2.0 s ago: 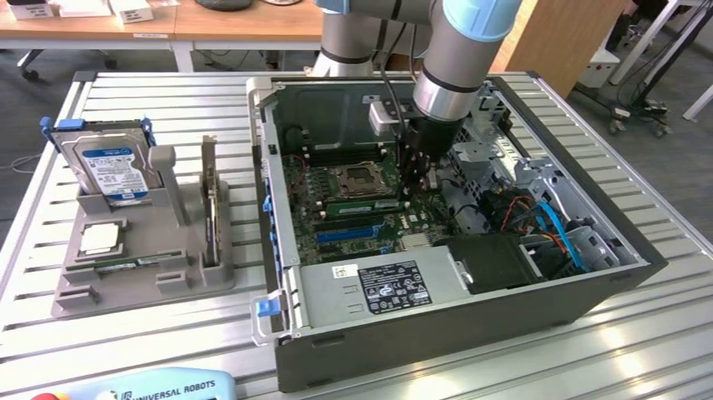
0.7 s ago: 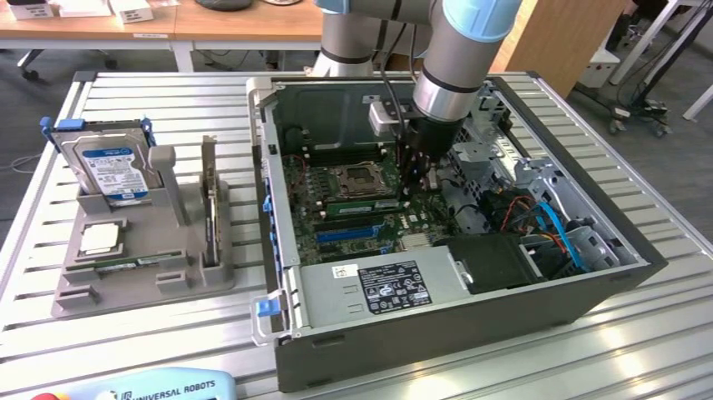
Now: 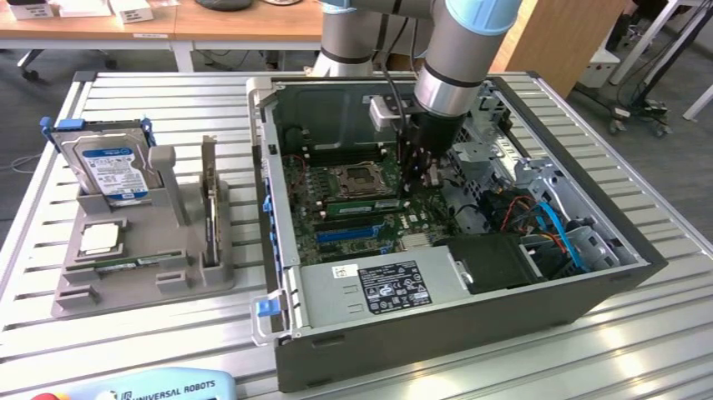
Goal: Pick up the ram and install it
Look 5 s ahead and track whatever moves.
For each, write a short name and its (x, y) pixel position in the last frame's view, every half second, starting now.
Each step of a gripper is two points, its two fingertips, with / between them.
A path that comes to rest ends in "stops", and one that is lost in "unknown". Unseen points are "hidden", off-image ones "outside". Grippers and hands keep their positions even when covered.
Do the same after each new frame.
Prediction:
gripper: (403, 196)/(403, 196) (405, 191)/(405, 191) (406, 187)/(406, 188) (406, 187)/(406, 187) (397, 188)/(397, 188) (385, 189)/(385, 190) (374, 191)/(374, 191) (363, 192)/(363, 192) (354, 193)/(354, 193) stops

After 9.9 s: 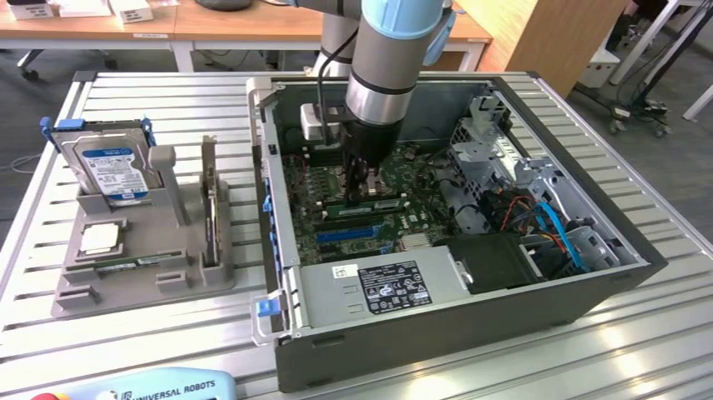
gripper: (350, 204)/(350, 205) (350, 204)/(350, 205) (351, 201)/(351, 201) (352, 196)/(352, 196) (353, 192)/(353, 192) (353, 191)/(353, 192) (359, 191)/(359, 191) (369, 190)/(369, 190) (377, 189)/(377, 189) stops

